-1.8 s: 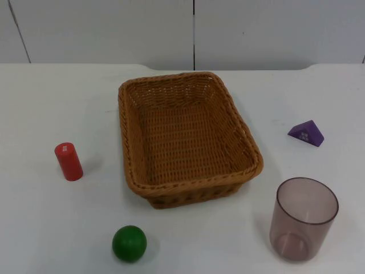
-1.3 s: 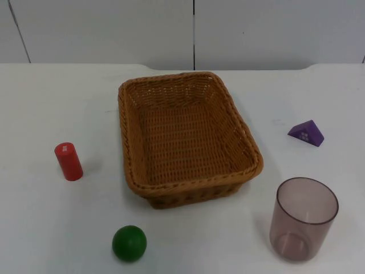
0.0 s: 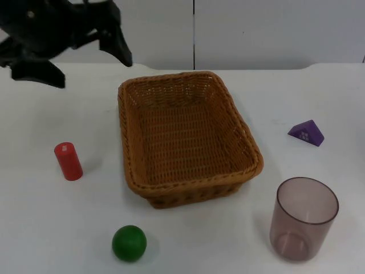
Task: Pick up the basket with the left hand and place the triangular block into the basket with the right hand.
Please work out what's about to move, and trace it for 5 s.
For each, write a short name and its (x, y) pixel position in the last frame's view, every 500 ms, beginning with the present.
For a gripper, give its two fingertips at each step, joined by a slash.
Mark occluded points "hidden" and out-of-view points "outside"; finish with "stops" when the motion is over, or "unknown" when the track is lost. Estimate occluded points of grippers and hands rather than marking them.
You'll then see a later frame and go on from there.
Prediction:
brown wicker basket: (187, 140) (187, 140) (187, 140) (188, 140) (194, 139) (188, 115) (179, 84) (170, 54) (159, 51) (156, 53) (156, 54)
robot's left gripper: (77, 84)/(131, 64) (103, 120)/(149, 102) (126, 153)/(172, 137) (130, 168)/(166, 158) (148, 165)/(154, 163) (141, 138)/(148, 136) (126, 82)/(134, 78) (123, 60)/(131, 55) (107, 67)/(115, 63) stops
robot's right gripper: outside outside outside outside outside outside outside outside outside (336, 106)/outside (309, 128)/(335, 112)

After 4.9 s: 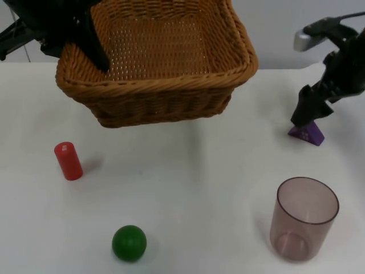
brown wicker basket: (156, 54) (156, 54) (156, 54) (157, 54) (165, 56) (204, 63) (212, 65) stops
purple triangular block: (307, 133) (307, 133) (307, 133) (311, 127) (354, 1) hidden hidden (224, 17) (218, 40) (214, 49) (214, 49)
robot's left gripper: (107, 68)/(115, 64) (107, 68)/(115, 64) (107, 68)/(115, 64) (108, 68)/(115, 64) (118, 70)/(125, 65) (152, 78)/(160, 74) (157, 80)/(165, 75) stops
robot's right gripper: (310, 120)/(337, 103) (308, 139)/(333, 122) (306, 142)/(321, 130) (316, 127)/(326, 121) outside outside outside (230, 7)/(246, 1) (220, 23)/(234, 16) (209, 27)/(250, 5) outside

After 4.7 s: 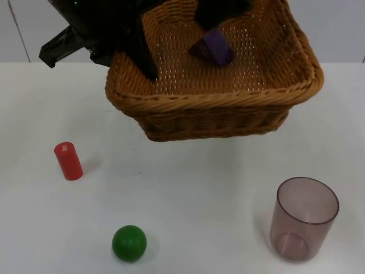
brown wicker basket: (213, 63) (212, 64) (212, 63) (213, 60) (215, 74) (215, 105) (214, 130) (214, 141) (213, 145) stops
purple triangular block: (213, 49) (214, 49) (214, 47) (213, 44) (214, 61) (214, 96) (214, 122) (214, 133) (214, 138) stops
robot's left gripper: (158, 78)/(166, 74) (157, 80)/(166, 76) (158, 78)/(166, 74) (158, 78)/(166, 74) (165, 93)/(172, 89) (167, 137)/(173, 135) (171, 151)/(177, 148) (172, 158)/(178, 156) (156, 157)/(200, 138) (105, 100)/(160, 93) outside

